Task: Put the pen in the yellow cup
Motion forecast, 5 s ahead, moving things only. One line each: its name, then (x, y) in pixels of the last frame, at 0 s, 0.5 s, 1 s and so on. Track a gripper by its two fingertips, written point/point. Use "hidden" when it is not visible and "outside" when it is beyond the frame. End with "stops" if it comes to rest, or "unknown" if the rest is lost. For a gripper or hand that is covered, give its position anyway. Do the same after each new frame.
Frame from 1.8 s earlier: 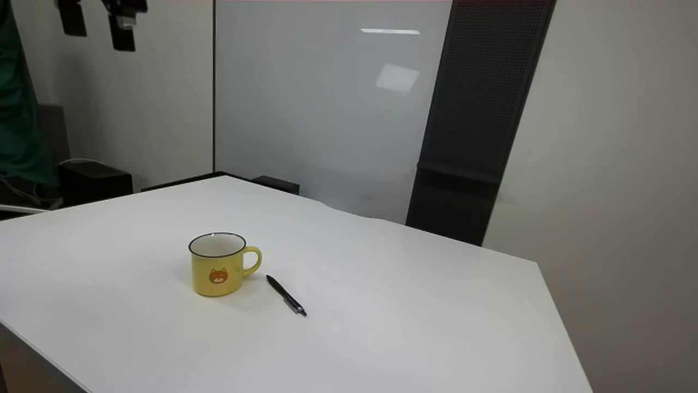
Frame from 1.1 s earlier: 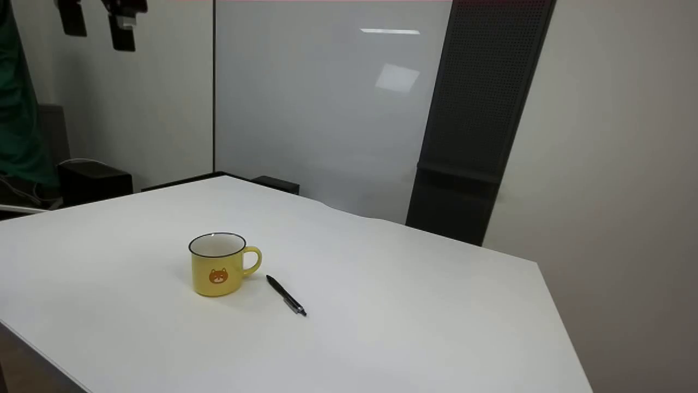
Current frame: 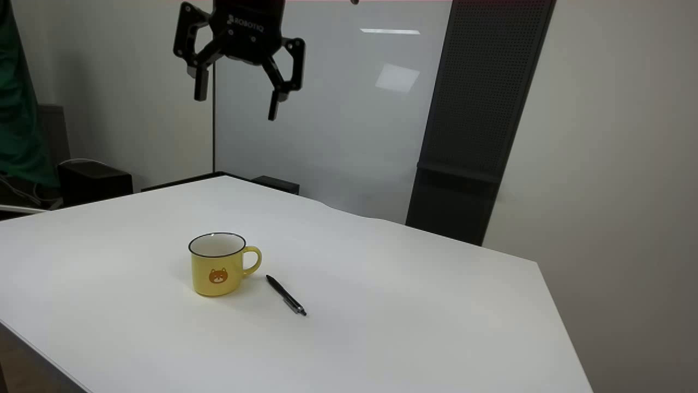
gripper: (271, 118)/(206, 100) (309, 112)/(245, 120) (306, 132)/(249, 146) (312, 145)/(265, 161) (268, 170)/(219, 181) (269, 175)/(220, 186) (309, 211)/(260, 228) (305, 231)/(255, 247) (305, 244)/(255, 260) (319, 269)/(275, 286) (320, 276)/(283, 295)

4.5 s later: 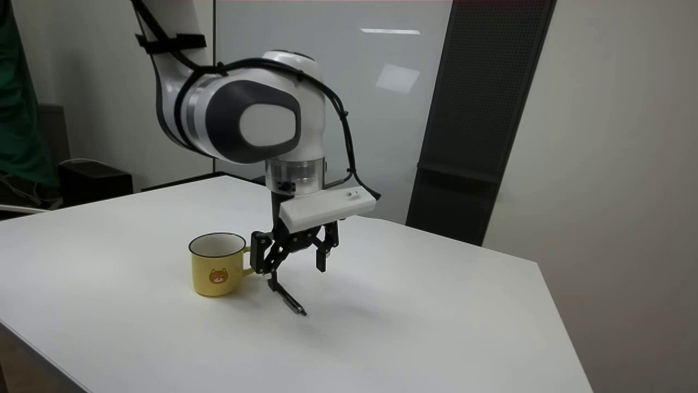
black pen: (286, 295) (286, 295) (286, 295) (286, 295) (286, 295) (286, 295) (286, 295) (285, 275) (277, 212) (264, 186) (255, 193)
gripper: (319, 270)/(276, 287) (319, 277)/(282, 295) (310, 275)/(272, 294) (312, 272)/(274, 292) (299, 278)/(260, 295) (287, 286)/(269, 292) (286, 289)/(280, 291) (284, 276)/(277, 277) (273, 203)/(266, 203) (258, 192)/(252, 192) (256, 203)/(250, 203)

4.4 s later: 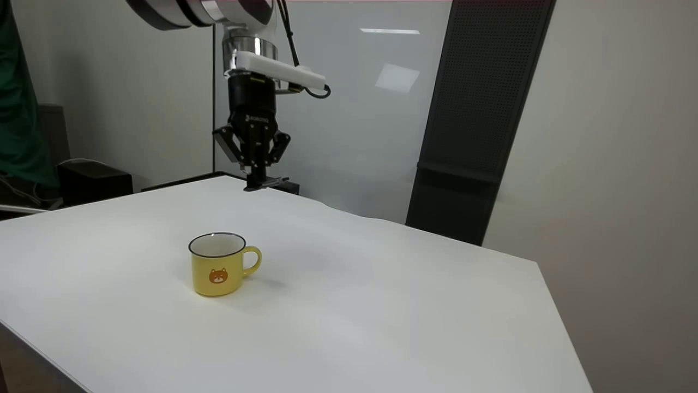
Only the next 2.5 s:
black pen: (266, 184) (257, 191) (248, 198) (239, 206) (231, 223) (236, 226)
gripper: (261, 188)/(254, 188) (255, 202)/(250, 202) (254, 204)/(248, 205) (234, 213)/(228, 214) (226, 232)/(220, 233) (232, 233)/(226, 234)

